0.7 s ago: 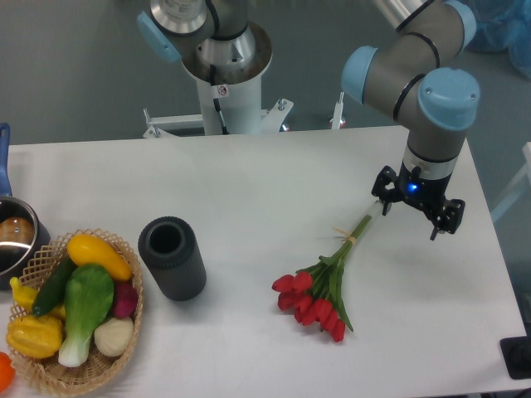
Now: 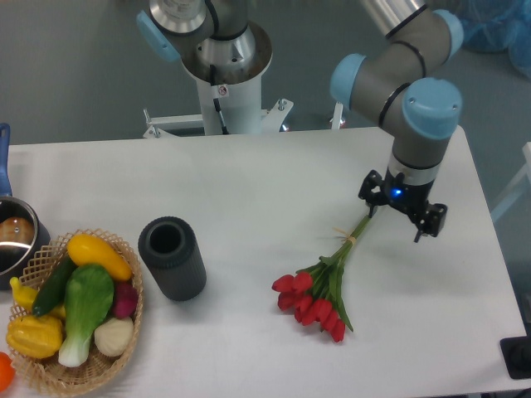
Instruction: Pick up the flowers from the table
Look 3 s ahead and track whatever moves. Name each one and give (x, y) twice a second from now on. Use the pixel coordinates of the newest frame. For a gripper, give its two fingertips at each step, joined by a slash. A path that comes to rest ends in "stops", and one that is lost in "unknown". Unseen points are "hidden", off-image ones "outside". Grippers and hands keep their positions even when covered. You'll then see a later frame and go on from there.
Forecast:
bunch of red tulips: (324, 284) (324, 284) (324, 284) (325, 284) (327, 286) (329, 288) (344, 278)
gripper: (419, 236)/(377, 214) (376, 252)/(336, 230) (350, 268)/(312, 246) (349, 271)/(312, 248) (341, 283)/(321, 272) (333, 277)/(333, 277) (350, 265)/(350, 265)

